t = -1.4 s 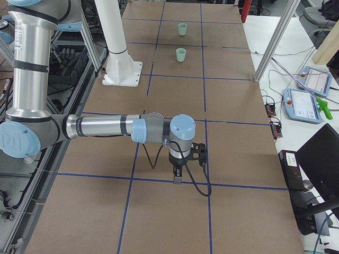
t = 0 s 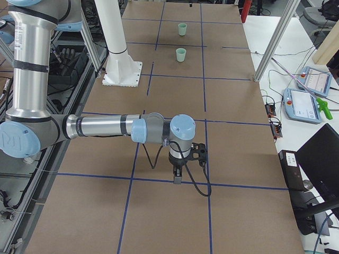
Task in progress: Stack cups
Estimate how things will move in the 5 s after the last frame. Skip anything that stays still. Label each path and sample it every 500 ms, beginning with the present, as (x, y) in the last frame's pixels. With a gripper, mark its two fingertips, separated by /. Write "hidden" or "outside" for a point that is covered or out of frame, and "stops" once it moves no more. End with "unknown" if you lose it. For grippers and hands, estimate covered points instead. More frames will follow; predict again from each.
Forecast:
mint green cup: (182, 29) (182, 29) (182, 29) (182, 29) (183, 28) (184, 29) (185, 33) (185, 38) (186, 43) (184, 47) (182, 50)
robot's left gripper: (191, 6)/(191, 10) (190, 16)/(190, 20) (187, 22)/(186, 26) (184, 24)/(183, 28) (183, 27)/(183, 28) (184, 25)/(184, 25) (190, 24)/(190, 24) (186, 35)/(187, 35) (185, 40)/(185, 40) (183, 42)/(183, 42) (181, 43)/(181, 43)

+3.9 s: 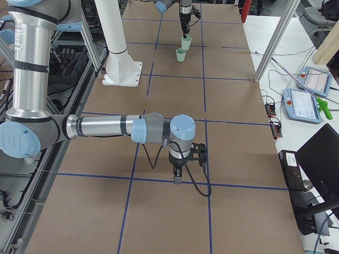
mint green cup: (186, 43) (184, 46) (183, 50) (181, 52) stops
robot's left gripper: (185, 40)/(185, 40) (183, 42)/(183, 42) (181, 43)/(181, 43) (180, 41)/(182, 44) (185, 32)/(186, 37) (192, 12)/(190, 18) outside/(185, 1) outside stops

